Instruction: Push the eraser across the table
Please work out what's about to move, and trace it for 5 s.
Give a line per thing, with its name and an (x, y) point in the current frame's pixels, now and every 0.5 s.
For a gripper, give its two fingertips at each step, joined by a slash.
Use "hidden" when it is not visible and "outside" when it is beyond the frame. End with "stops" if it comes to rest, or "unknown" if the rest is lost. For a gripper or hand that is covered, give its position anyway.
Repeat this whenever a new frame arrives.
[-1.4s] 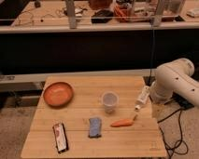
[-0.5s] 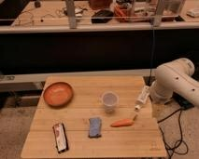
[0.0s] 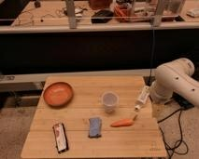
robot's right gripper: (154, 116)/(149, 93) (147, 116)/(140, 93) (144, 117)/(136, 94) (138, 119)/(128, 97) (132, 121)/(121, 100) (128, 125)/(115, 104) (121, 129)/(107, 109) (114, 134)/(98, 114) (110, 136)/(94, 116) (102, 133)/(95, 125) (96, 133)/(94, 131)

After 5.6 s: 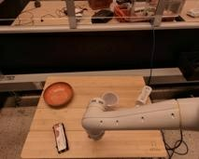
robot's right gripper: (95, 140)/(93, 137) (93, 141)/(91, 139) (89, 141)/(87, 139) (84, 141)/(82, 139) (80, 139)/(78, 138) (77, 139)/(75, 137) (75, 138)/(73, 137) (72, 137)/(70, 136) (70, 137)/(68, 135) (69, 137)/(67, 135) (69, 136)/(67, 135)

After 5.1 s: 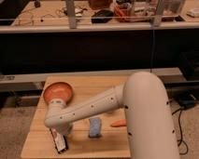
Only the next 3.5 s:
white and black eraser: (59, 139) (58, 140) (56, 141) (54, 142) (52, 144) (50, 145) (49, 146) (48, 147)
robot's right gripper: (69, 136)/(67, 135) (67, 137)/(64, 136) (66, 137)/(63, 136) (63, 138)/(61, 137) (61, 139)/(59, 138) (59, 141)/(57, 140) (58, 142)/(56, 141) (57, 142)/(55, 141)

